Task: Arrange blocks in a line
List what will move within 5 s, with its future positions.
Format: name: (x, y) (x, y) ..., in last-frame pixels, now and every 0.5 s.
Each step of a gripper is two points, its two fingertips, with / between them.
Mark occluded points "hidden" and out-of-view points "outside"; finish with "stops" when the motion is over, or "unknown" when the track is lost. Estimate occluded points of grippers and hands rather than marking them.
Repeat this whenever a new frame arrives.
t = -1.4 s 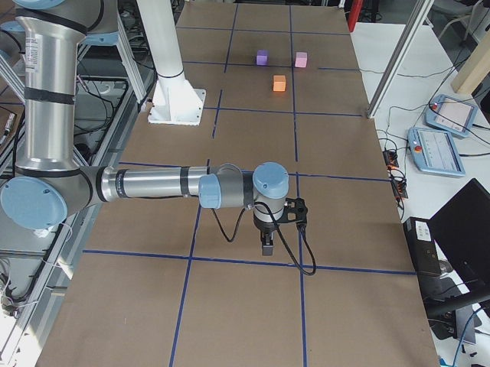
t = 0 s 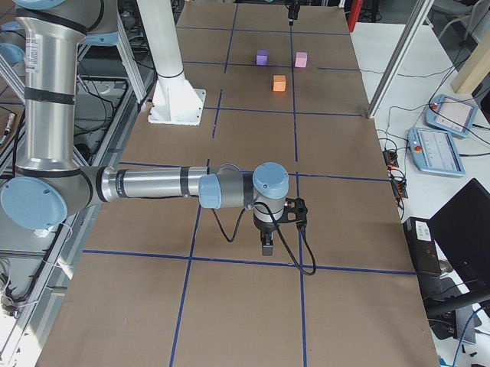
orange block: (279, 83) (279, 83) (279, 83) (279, 83) (279, 83) (280, 75) (282, 61) stops
right gripper: (291, 26)/(291, 21) (289, 54)/(289, 48) (287, 69)/(287, 63) (283, 76)/(284, 71) (280, 83)/(281, 78) (280, 78)/(280, 72) (281, 64)/(282, 58) (280, 58)/(282, 53) (282, 59)/(283, 53) (286, 52)/(286, 47) (291, 29)/(291, 24)

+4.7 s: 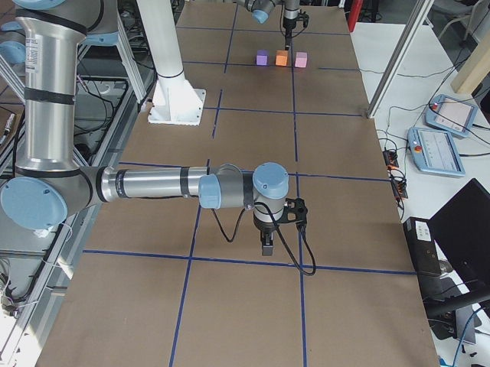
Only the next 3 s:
right gripper: (287, 50)/(288, 44) (293, 14)/(293, 9) outside outside outside outside outside

